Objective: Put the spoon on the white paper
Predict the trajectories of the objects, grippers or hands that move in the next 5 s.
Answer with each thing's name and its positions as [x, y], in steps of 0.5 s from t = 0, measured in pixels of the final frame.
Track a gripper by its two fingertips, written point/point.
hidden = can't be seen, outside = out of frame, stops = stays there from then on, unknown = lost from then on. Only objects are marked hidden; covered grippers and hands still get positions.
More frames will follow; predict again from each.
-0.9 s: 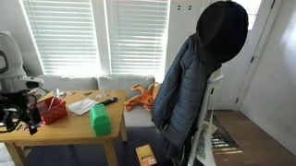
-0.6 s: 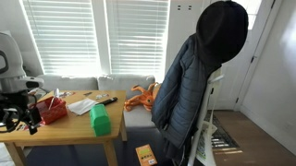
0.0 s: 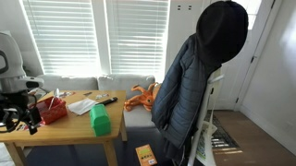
metal spoon: [53, 101] [53, 101] [53, 101] [53, 101] [53, 101] [53, 101] [53, 101] [53, 101] [53, 101] [53, 100] [49, 92]
gripper: [34, 133]/[14, 131] [34, 133]/[14, 131] [35, 131]/[15, 129] [39, 106]/[19, 105] [47, 96]/[30, 95] [53, 100]/[37, 98] [55, 102]/[41, 101] [55, 104]/[46, 104] [55, 106]/[48, 105] [52, 106]/[51, 106] [48, 97]/[47, 97]

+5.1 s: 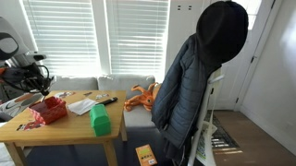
metal spoon: [48, 89] [56, 85] [64, 80] [67, 83] [75, 92] [79, 97] [80, 101] [83, 104] [83, 106] stops
gripper: [48, 94]/[46, 94] [59, 84]/[57, 84] [64, 84]/[62, 84] [67, 86]/[65, 86] [76, 97]/[74, 98] [78, 103]/[77, 103] [80, 106]/[78, 106] [83, 108]/[81, 108] [84, 109]/[82, 109] [86, 103]/[77, 104] [86, 84]/[71, 85]

